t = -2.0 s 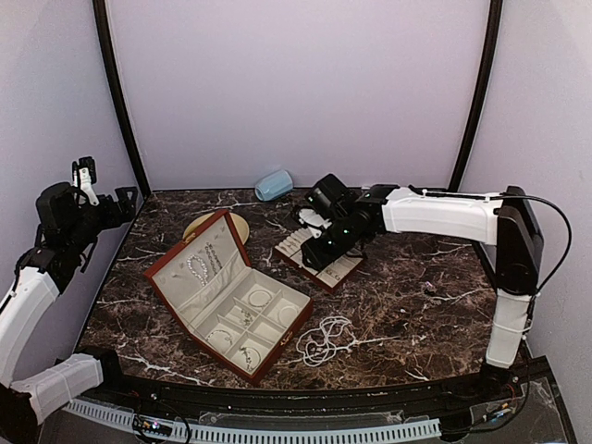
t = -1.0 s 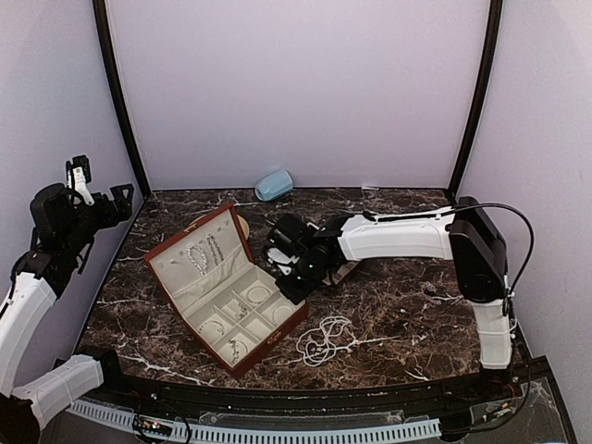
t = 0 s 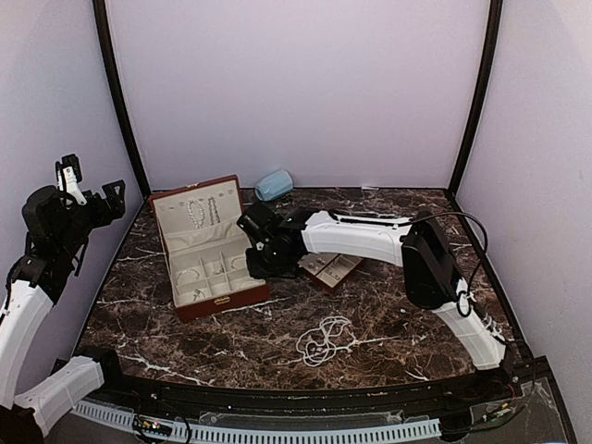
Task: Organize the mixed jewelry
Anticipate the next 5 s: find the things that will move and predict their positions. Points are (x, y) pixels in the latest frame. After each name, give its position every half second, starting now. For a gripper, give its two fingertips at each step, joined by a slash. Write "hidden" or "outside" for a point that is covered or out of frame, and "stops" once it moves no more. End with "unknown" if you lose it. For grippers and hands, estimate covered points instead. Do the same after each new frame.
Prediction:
flat ring and earring tray: (319, 256) (319, 256) (319, 256) (319, 256) (319, 256) (319, 256) (318, 257) (319, 263) (320, 272) (318, 276) (317, 277)
robot's right gripper: (258, 273)/(264, 272) (241, 263)/(263, 261) (286, 201)/(317, 200) (360, 227)/(389, 231) (353, 267)/(374, 271) (346, 265)/(361, 268) (351, 266)/(358, 268) (356, 263)/(361, 264) (355, 262)/(359, 261) (345, 259)/(357, 253) (381, 263)/(395, 261)

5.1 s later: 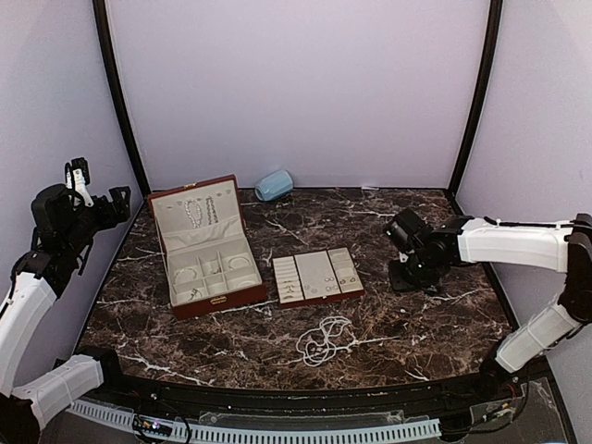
small ring: (403, 311) (403, 311) (403, 311) (403, 311) hidden (341, 264) (315, 261) (311, 258) stops
robot's left gripper: (97, 198)/(128, 189) (97, 199)/(128, 189) (97, 199)/(128, 189) (97, 199)/(128, 189) (117, 191)/(145, 188) (211, 216)/(233, 225) (275, 253)/(294, 250) (290, 253)/(303, 249) (296, 258)/(305, 255) (299, 260)/(305, 259) (303, 259)/(305, 259)
robot's right gripper: (394, 284)/(408, 283) (403, 305)/(413, 304) (404, 306)/(407, 306) (406, 307)/(406, 307) (391, 291)/(391, 291) (340, 259)/(340, 259) (317, 255)/(317, 255) (314, 255)/(314, 255) (310, 254)/(310, 254) stops

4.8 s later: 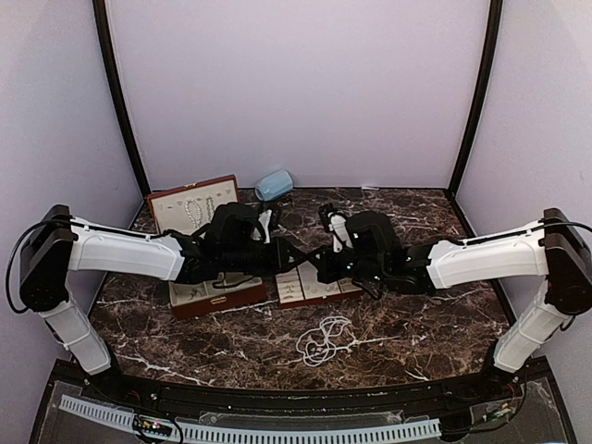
small ring: (307, 256) (307, 256) (305, 258) (300, 257) (291, 254) (289, 246) hidden hidden hidden hidden hidden
robot's left gripper: (302, 259)/(305, 258) (304, 259)/(305, 259) (303, 260)/(303, 260) (299, 258)/(299, 258) (288, 249)/(288, 249) (285, 249)/(285, 249) (286, 238)/(286, 239) (287, 254)/(288, 254) (297, 272)/(297, 272) stops
robot's right gripper: (308, 257)/(308, 257) (308, 257)/(308, 257) (307, 259)/(307, 259) (298, 260)/(313, 256) (318, 236)/(331, 236) (320, 254)/(330, 253) (323, 245)/(331, 245) (334, 241)/(343, 242) (369, 229)/(378, 232) stops

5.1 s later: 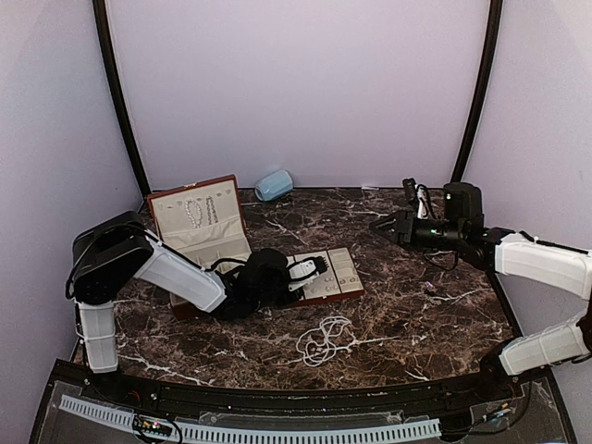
robot's left gripper: (301, 271)/(301, 271) (302, 274)/(302, 274) (301, 275)/(301, 276) (301, 276)/(302, 276) (302, 276)/(303, 276) (303, 276)/(303, 277) (303, 278)/(303, 279) (305, 281)/(305, 281) (297, 256)/(303, 267) (286, 223)/(301, 236) (283, 211)/(301, 220)
robot's right gripper: (371, 226)/(378, 231) (372, 228)/(379, 232) (372, 226)/(379, 231) (371, 227)/(378, 232) (372, 231)/(379, 236) (372, 232)/(379, 237) (372, 234)/(379, 239) (373, 234)/(380, 239) (374, 232)/(381, 237) (365, 250)/(379, 253) (348, 258)/(365, 258)

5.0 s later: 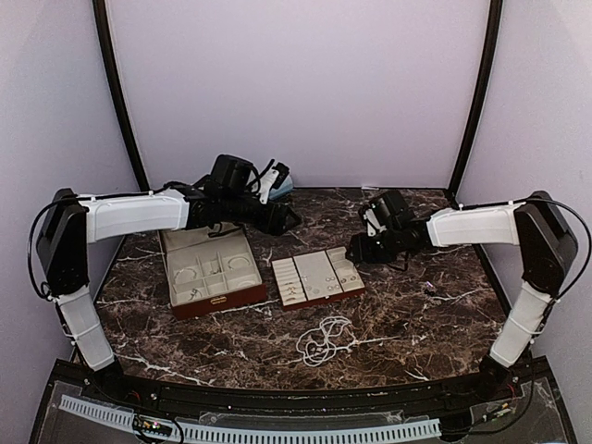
robot's left gripper: (281, 214)/(299, 222) (284, 238)/(300, 243) (286, 244)/(302, 249) (297, 263)/(312, 268) (303, 270)/(313, 274) (304, 273)/(314, 276) (303, 272)/(313, 276) (304, 274)/(314, 278) (305, 275)/(314, 279) (305, 275)/(314, 280) (303, 277)/(311, 282)
robot's right gripper: (346, 256)/(363, 256) (350, 263)/(362, 262) (350, 264)/(357, 263) (351, 265)/(353, 265) stops

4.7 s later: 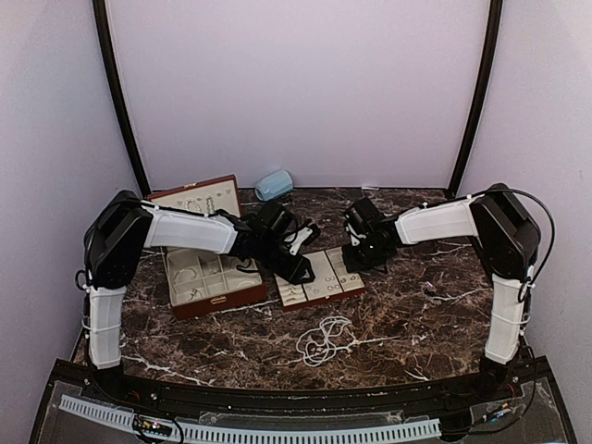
robot's left gripper: (305, 276)/(313, 280) (303, 278)/(311, 282) (303, 278)/(311, 282) (304, 277)/(310, 281) (304, 277)/(308, 279) (304, 277)/(307, 278) (306, 277)/(307, 277) (307, 278)/(307, 278) (308, 279)/(308, 279) (321, 290)/(322, 290) (305, 267)/(316, 276)

